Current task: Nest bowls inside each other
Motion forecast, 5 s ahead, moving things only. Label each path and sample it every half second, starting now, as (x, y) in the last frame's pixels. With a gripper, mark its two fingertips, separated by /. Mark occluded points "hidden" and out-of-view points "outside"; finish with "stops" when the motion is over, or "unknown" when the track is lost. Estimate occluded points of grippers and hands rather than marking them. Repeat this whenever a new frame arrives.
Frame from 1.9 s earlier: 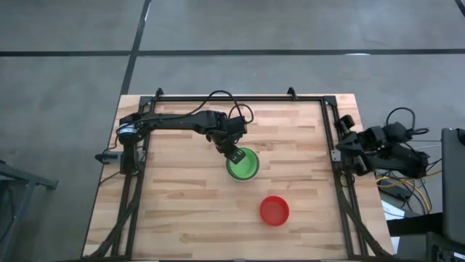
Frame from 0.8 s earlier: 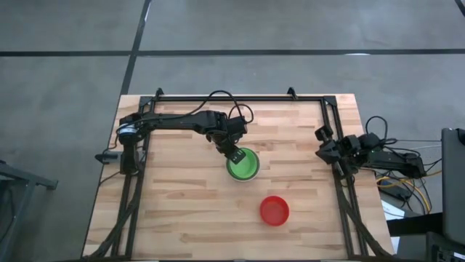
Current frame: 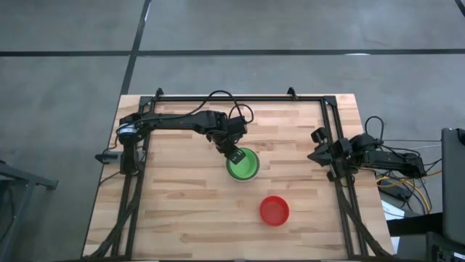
robot's left gripper: (231, 155)/(233, 157) (229, 156)/(232, 158) (231, 157)/(233, 159) (230, 158)/(232, 160) (231, 158)/(233, 160) (230, 156)/(232, 158) (235, 147)/(237, 150) (235, 136)/(238, 139) (234, 120)/(236, 123) (212, 124)/(214, 128) (195, 131)/(196, 135)

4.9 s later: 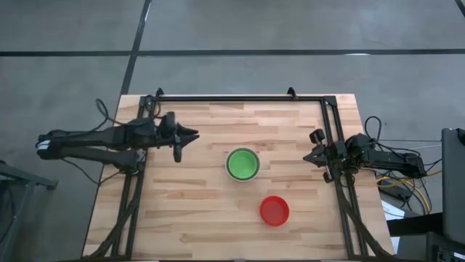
robot's left gripper: (198, 131)/(199, 134) (187, 136)/(188, 140) (181, 139)/(181, 142) (183, 142)/(183, 145) (184, 143)/(185, 146) stops
robot's right gripper: (303, 158)/(303, 158) (303, 158)/(303, 158) (303, 158)/(303, 158) (303, 158)/(303, 158) (303, 158)/(303, 158) (303, 158)/(303, 158) (303, 158)/(303, 158) (303, 158)/(303, 158) (304, 157)/(304, 157) (305, 145)/(305, 145) (288, 142)/(288, 142)

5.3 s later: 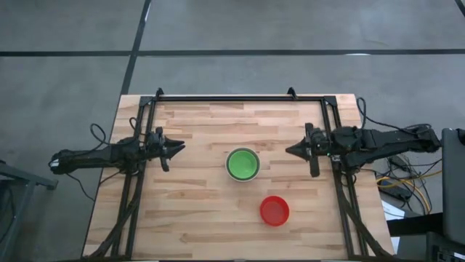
robot's right gripper: (285, 150)/(285, 150) (284, 167)/(284, 167) (280, 182)/(280, 182) (289, 198)/(289, 198) (282, 206)/(282, 206) (285, 199)/(285, 199) (286, 198)/(286, 198) (284, 197)/(285, 197) (280, 200)/(280, 200) stops

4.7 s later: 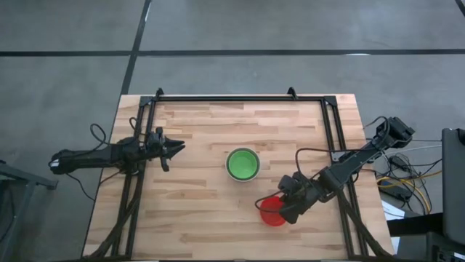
robot's right gripper: (279, 201)/(279, 201) (278, 201)/(278, 201) (278, 202)/(281, 196) (283, 202)/(288, 193) (282, 207)/(288, 198) (283, 209)/(288, 200) (280, 212)/(285, 204) (281, 212)/(286, 205) (283, 210)/(284, 208) (285, 208)/(285, 208) (283, 206)/(283, 205)

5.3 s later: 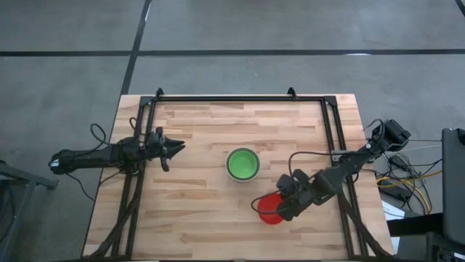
red bowl: (272, 208) (262, 196) (255, 184) (248, 171) (242, 160) (242, 161) (243, 163) (243, 166) (243, 170) stops
robot's right gripper: (279, 197)/(279, 197) (268, 183)/(268, 183) (260, 168)/(260, 168) (251, 156)/(251, 156) (249, 149)/(249, 149) (250, 148)/(250, 148) (251, 153)/(251, 153) (251, 157)/(251, 157) (250, 159)/(250, 159) (249, 163)/(250, 161) (248, 163)/(251, 158)

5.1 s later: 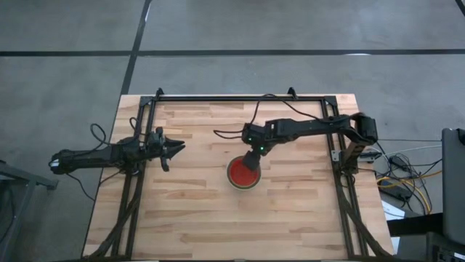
robot's right gripper: (247, 161)/(251, 156) (250, 145)/(254, 140) (251, 143)/(252, 141) (258, 146)/(258, 146) (280, 146)/(280, 146) (292, 145)/(292, 145) (296, 147)/(296, 147) (296, 149)/(296, 149) (294, 151)/(294, 151) stops

